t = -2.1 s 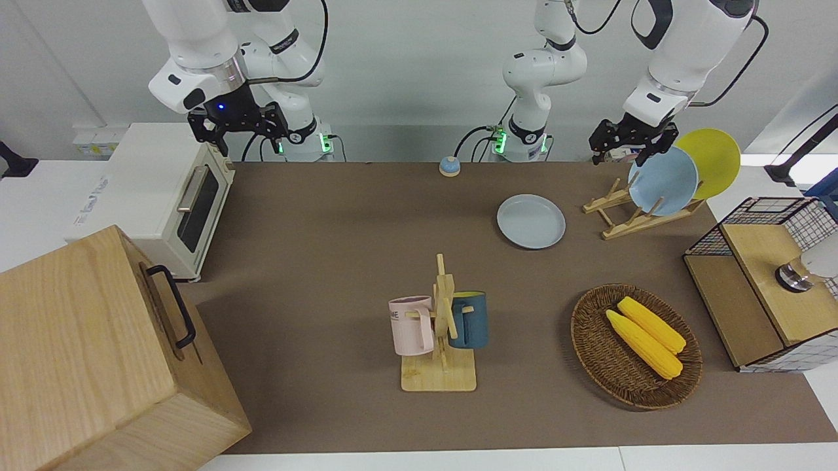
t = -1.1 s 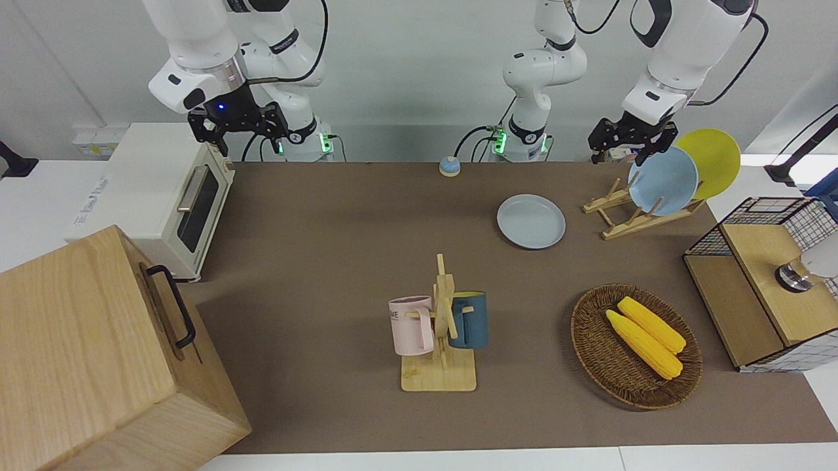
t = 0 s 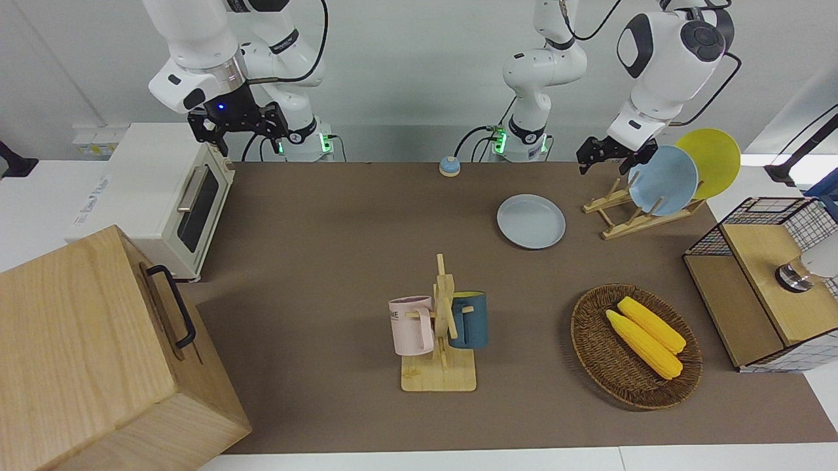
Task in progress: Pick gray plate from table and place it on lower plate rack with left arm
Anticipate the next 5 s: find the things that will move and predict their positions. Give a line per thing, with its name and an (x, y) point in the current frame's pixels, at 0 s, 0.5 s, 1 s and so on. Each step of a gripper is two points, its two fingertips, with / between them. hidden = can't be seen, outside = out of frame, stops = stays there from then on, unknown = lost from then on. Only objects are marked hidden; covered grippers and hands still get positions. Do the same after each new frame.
gray plate: (530, 221) (530, 221) (530, 221) (530, 221) (530, 221) (530, 221) (533, 222) (536, 224) (539, 223) (547, 206) (555, 190)
right gripper: (583, 174)/(622, 174) (572, 189)/(608, 190) (560, 207)/(593, 207) (556, 211)/(588, 211) (551, 218)/(583, 216) (551, 222)/(577, 221) (557, 222)/(575, 221) (564, 221)/(573, 220) (571, 218)/(574, 218) (581, 200)/(584, 200) (591, 183)/(594, 183)

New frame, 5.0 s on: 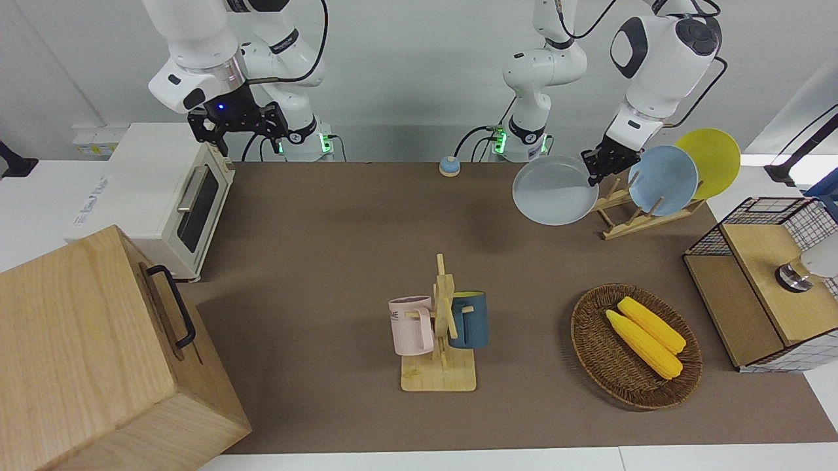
gray plate: (555, 190) (560, 189) (589, 180) (621, 174) (632, 175) (632, 179) (631, 182) (630, 186) (625, 190) (621, 194) (621, 196)
right gripper: (591, 183)/(594, 183) (595, 181)/(599, 181) (624, 167)/(628, 168) (656, 155)/(660, 157) (664, 150)/(668, 153) (660, 154)/(664, 157) (657, 158)/(661, 160) (653, 161)/(657, 164) (649, 166)/(653, 169) stops

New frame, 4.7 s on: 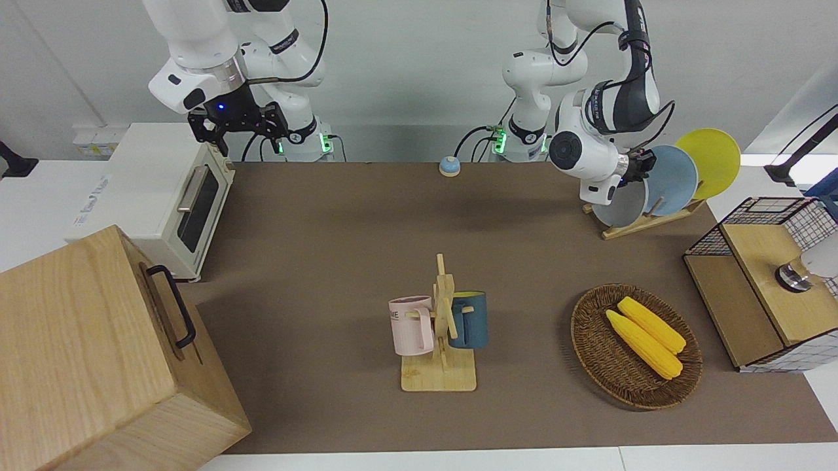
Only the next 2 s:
right gripper: (643, 173)/(647, 175) (648, 167)/(657, 171) (642, 166)/(657, 170) (622, 169)/(654, 169) (603, 172)/(644, 166)

